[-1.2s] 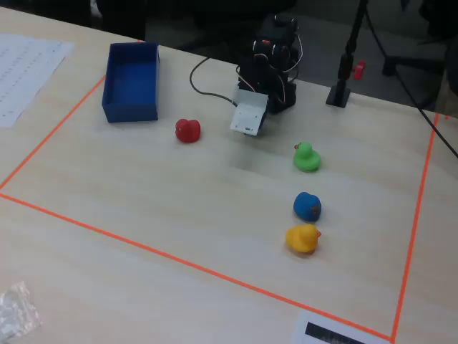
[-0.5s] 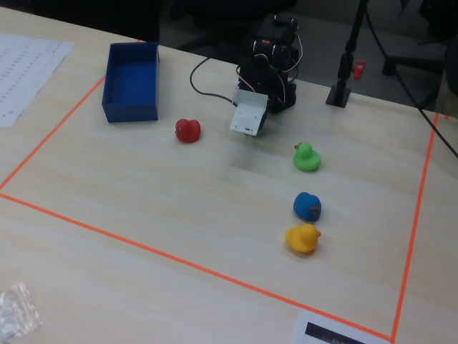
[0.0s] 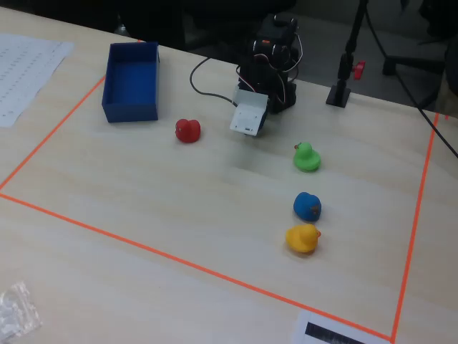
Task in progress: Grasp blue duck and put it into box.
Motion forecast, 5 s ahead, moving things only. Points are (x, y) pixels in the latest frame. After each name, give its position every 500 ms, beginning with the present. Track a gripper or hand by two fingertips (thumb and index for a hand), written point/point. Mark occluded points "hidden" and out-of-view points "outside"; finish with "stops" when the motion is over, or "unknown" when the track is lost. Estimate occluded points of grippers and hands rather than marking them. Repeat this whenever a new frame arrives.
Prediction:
blue rubber duck: (307, 206) (307, 206) (307, 206) (307, 206) (307, 206) (307, 206) (305, 206) (278, 188) (195, 124) (125, 79) (127, 87)
black robot gripper: (245, 134)/(255, 135) (246, 134)/(255, 135) (247, 133)/(256, 135) (258, 135)/(275, 136) (284, 171)/(316, 167) (289, 204)/(325, 199) (292, 212)/(317, 210) (273, 194)/(288, 195) (188, 131)/(202, 129) (118, 75)/(126, 68) (121, 75)/(126, 68)

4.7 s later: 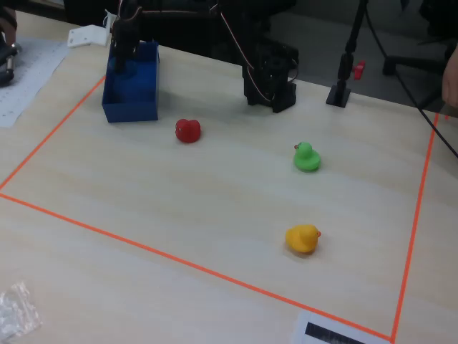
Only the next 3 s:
black robot gripper: (117, 73)/(125, 63) (123, 77)/(127, 71) (137, 86)/(140, 84) (188, 113)/(193, 112) (247, 136)/(252, 137) (248, 134)/(254, 136) (248, 135)/(257, 136)
human hand: (11, 44)/(1, 36) (16, 36)/(1, 25) (24, 28)/(6, 22) (38, 21)/(20, 31) (50, 20)/(34, 30) (57, 18)/(44, 25) (55, 15)/(48, 13)

